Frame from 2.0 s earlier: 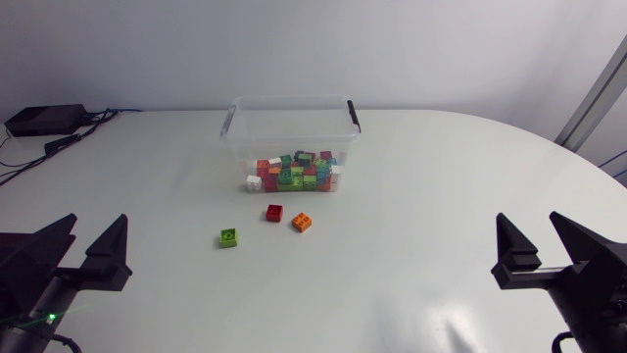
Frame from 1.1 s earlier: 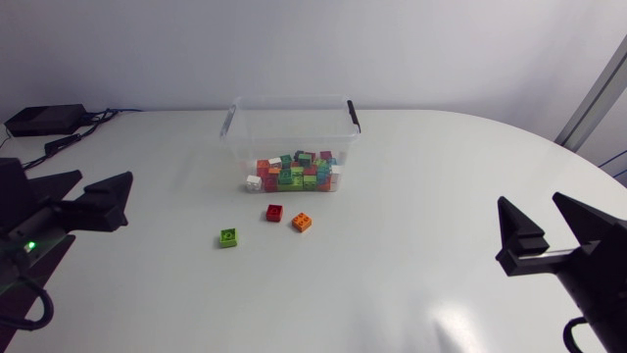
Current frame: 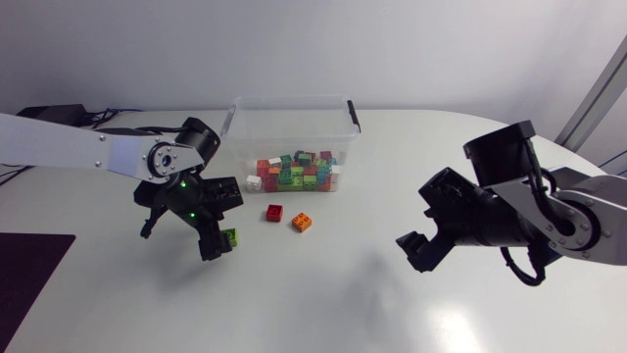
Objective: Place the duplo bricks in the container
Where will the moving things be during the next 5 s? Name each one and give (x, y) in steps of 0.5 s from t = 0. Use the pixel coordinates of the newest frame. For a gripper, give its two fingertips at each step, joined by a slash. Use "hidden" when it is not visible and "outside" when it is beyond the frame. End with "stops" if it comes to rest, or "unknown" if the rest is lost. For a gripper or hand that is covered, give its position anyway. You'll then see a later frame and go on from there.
lime green duplo brick: (228, 237) (228, 237) (226, 239) (224, 186) (224, 152) (244, 126) (268, 102) (265, 159) (270, 159) hidden hidden
orange duplo brick: (302, 222) (302, 222) (302, 222) (302, 222) (303, 222) (321, 214) (343, 203) (368, 166) (363, 133) (361, 125) (358, 121)
robot's left gripper: (222, 223)/(230, 257) (228, 235)/(229, 258) (225, 243)/(225, 253) (222, 192)/(224, 204) (223, 162)/(227, 173) (227, 128)/(233, 138) (264, 109)/(273, 114) (234, 123)/(268, 138) (234, 185)/(271, 198) (257, 218)/(292, 227) (258, 215)/(288, 222)
robot's right gripper: (395, 249)/(426, 219) (365, 245)/(388, 213) (321, 247)/(341, 220) (301, 237)/(322, 215) (299, 233)/(314, 219) (297, 231)/(305, 223) (336, 211)/(346, 202) (358, 172)/(369, 164) (354, 139)/(366, 132) (352, 137)/(363, 131) (348, 124)/(359, 118)

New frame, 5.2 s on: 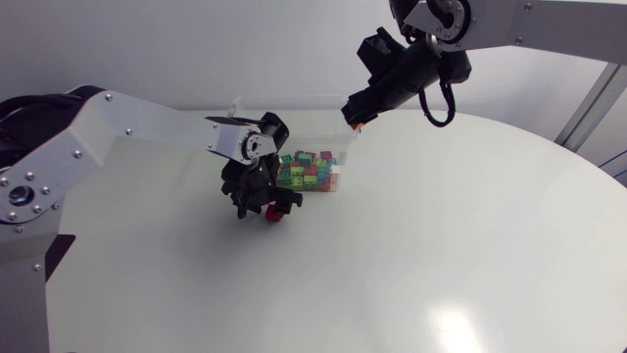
orange duplo brick: (357, 121) (334, 110) (317, 126) (311, 161) stops
red duplo brick: (274, 213) (265, 188) (259, 173) hidden hidden (262, 163) stops
robot's left gripper: (259, 214)/(283, 219) (262, 212)/(274, 214) (245, 149)/(259, 150) (254, 92)/(268, 93) (252, 108)/(281, 113) (203, 103)/(245, 113) (110, 105)/(167, 113) (44, 134)/(110, 141) (17, 189)/(82, 197) (49, 211)/(110, 219) (75, 215)/(130, 219)
robot's right gripper: (348, 126)/(359, 121) (339, 110)/(350, 105) (304, 122)/(325, 111) (338, 100)/(374, 82) (400, 128)/(447, 106) (480, 141)/(542, 120) (525, 176)/(598, 159) (543, 203)/(619, 192) (531, 216)/(603, 208) (516, 217)/(582, 213) (495, 218)/(553, 216)

